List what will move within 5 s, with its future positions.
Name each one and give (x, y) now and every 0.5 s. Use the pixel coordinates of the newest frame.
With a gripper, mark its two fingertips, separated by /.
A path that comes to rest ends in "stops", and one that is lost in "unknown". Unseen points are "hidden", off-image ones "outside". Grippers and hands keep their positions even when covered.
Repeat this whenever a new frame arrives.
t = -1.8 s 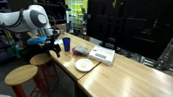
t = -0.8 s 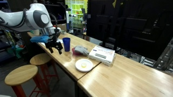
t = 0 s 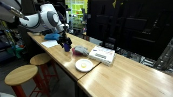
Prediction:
gripper: (71, 49)/(64, 48) (70, 49)/(63, 49) (69, 47)/(62, 47) (72, 47)/(65, 47) (75, 46)/(68, 46) (77, 46)/(70, 46) (77, 46)/(70, 46) (77, 45)/(70, 45) (79, 46)/(72, 46) (81, 48)/(74, 47) (81, 50)/(76, 50)

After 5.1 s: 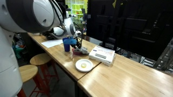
grey cloth: (82, 50) (82, 49) (82, 48) (82, 47) (87, 46) (92, 45) (98, 45) (106, 53) (110, 59) (110, 60) (111, 64)
gripper: (80, 50)/(76, 50) (79, 50)/(78, 50) (79, 48)/(79, 47) (80, 43)/(79, 43) (84, 42)/(83, 42) (90, 39)/(89, 39) (99, 39)/(98, 39) (109, 46)/(108, 46) (112, 53)/(111, 52) (112, 53)/(111, 53) (115, 59)/(114, 59)

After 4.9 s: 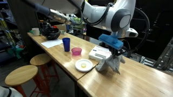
grey cloth: (111, 64) (114, 69) (115, 73) (114, 74) (112, 72) (111, 67) (112, 67) (114, 68) (116, 68) (120, 66) (120, 67)
gripper: (114, 58)/(113, 58) (119, 66)/(118, 65) (120, 72)/(119, 71) (118, 78)/(117, 77) (117, 72)/(116, 71) (116, 61)/(115, 61) (117, 67)/(117, 67) (117, 66)/(116, 66) (120, 63)/(119, 63) (123, 61)/(123, 60) (124, 62)/(123, 62)

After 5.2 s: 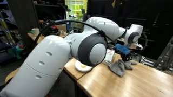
grey cloth: (121, 67) (117, 68) (113, 71) (107, 74) (102, 78) (99, 82) (102, 84) (110, 87) (119, 89) (127, 91) (133, 92)
gripper: (123, 63)/(122, 63) (119, 64)/(119, 64) (116, 66)/(115, 66) (112, 70)/(111, 69) (107, 73)/(106, 72) (104, 76)/(104, 76) (109, 81)/(108, 80) (118, 88)/(118, 87) (128, 92)/(127, 90) (138, 96)/(138, 95) outside/(146, 96)

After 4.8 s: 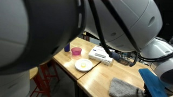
grey cloth: (131, 92) (136, 92) (138, 91) (141, 88) (142, 85) (140, 80) (138, 75) (135, 73) (129, 70) (121, 69) (114, 67)
white plastic case: (102, 55) (102, 55) hidden hidden hidden hidden hidden hidden (102, 55) (101, 55) (97, 54)
gripper: outside/(143, 96) outside/(149, 96) (151, 94)/(150, 92) (149, 89)/(149, 88) (146, 83)/(145, 82) (143, 77)/(142, 76) (141, 71)/(140, 70) (137, 68)/(136, 67) (128, 64)/(127, 64) (120, 63)/(119, 62) (112, 61)/(112, 61)

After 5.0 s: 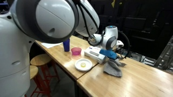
grey cloth: (114, 67) (109, 67) (107, 67) (105, 68) (103, 72) (102, 75) (98, 76) (96, 76) (94, 77) (93, 78) (91, 76)
gripper: (112, 61)/(112, 61) (108, 61)/(107, 61) (105, 60)/(104, 60) (105, 62)/(104, 61) (107, 66)/(106, 66) (107, 70)/(107, 69) (103, 69)/(102, 69) (98, 68)/(98, 67) (98, 71)/(98, 70) (98, 72)/(97, 71) (93, 69)/(93, 69)

